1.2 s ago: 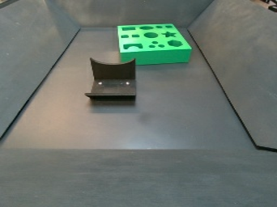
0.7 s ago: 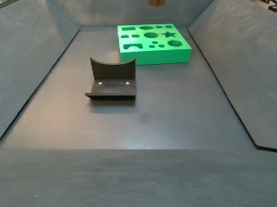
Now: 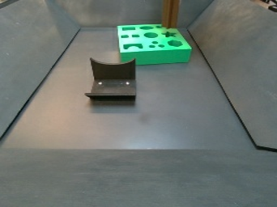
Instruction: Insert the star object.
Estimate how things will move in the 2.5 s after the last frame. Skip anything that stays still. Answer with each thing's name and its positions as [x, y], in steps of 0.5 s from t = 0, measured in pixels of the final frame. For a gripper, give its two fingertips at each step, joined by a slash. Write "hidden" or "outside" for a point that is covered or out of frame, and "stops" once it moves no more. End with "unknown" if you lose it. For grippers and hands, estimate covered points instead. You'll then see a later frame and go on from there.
brown star peg: [171, 10] [170, 15] [169, 20] [168, 20] [168, 20] [168, 29]
robot gripper: outside outside [166, 8]/[175, 9] [165, 8]/[174, 9] [166, 8]/[175, 9] [166, 17]/[174, 19]

